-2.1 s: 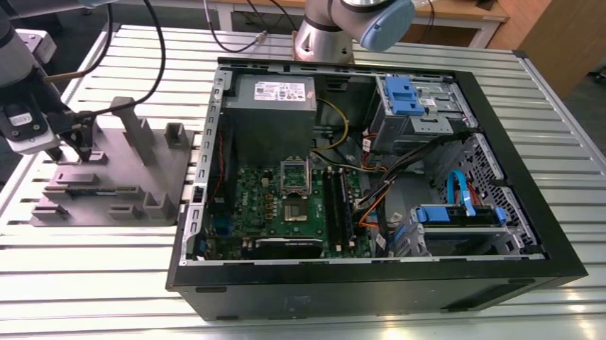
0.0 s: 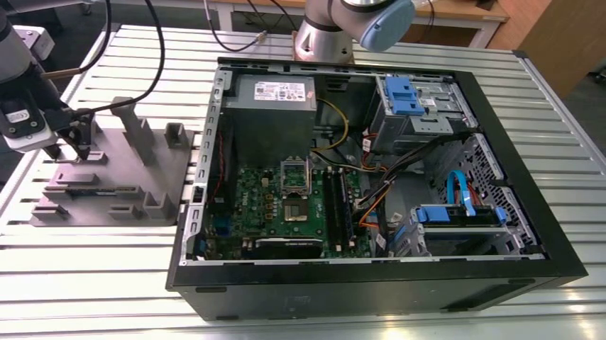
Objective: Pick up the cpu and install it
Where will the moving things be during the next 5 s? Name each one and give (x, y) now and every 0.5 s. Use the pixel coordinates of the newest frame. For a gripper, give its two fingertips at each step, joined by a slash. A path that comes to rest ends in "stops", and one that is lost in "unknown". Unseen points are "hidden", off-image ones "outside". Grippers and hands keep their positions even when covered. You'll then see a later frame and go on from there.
silver square CPU: (67, 154) (66, 153) (65, 151) (64, 150) (63, 148) (61, 146) (60, 144) stops
gripper: (90, 160)/(65, 160) (90, 160)/(65, 160) (89, 159)/(64, 159) (87, 157)/(62, 157) (86, 155)/(61, 155) (85, 154)/(59, 154) (84, 152)/(58, 152) stops

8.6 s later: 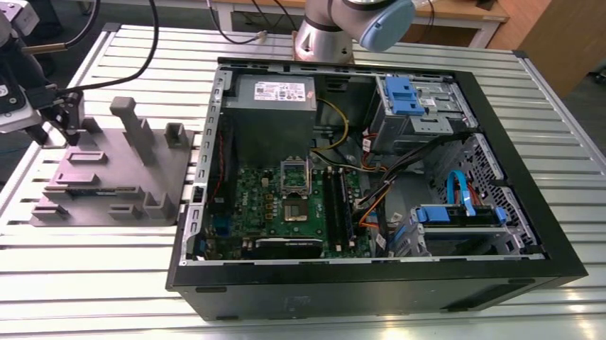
silver square CPU: (55, 139) (53, 137) (52, 136) (51, 135) (49, 132) (47, 130) (46, 129) stops
gripper: (79, 147)/(53, 147) (79, 146)/(52, 146) (77, 144)/(51, 144) (76, 142)/(49, 142) (74, 141)/(47, 141) (73, 139)/(46, 139) (72, 138)/(45, 137) (72, 137)/(44, 137) (73, 137)/(46, 137) (72, 137)/(45, 136) (70, 134)/(42, 133)

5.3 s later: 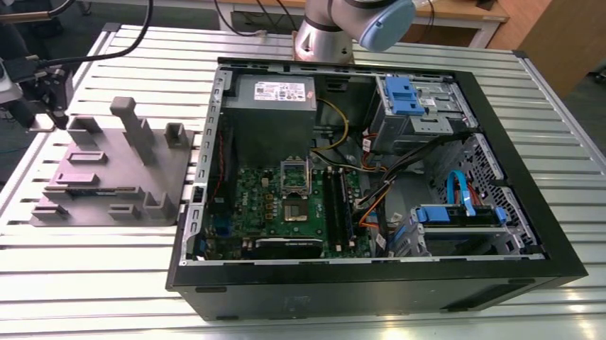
silver square CPU: (42, 123) (38, 117) (33, 112) (28, 107) (24, 101) (19, 95) (16, 90) (12, 85) stops
gripper: (68, 131)/(40, 131) (65, 127)/(36, 126) (60, 121)/(31, 121) (56, 116)/(27, 116) (52, 111)/(22, 111) (49, 107)/(18, 106) (45, 102)/(14, 102) (42, 98)/(10, 97) stops

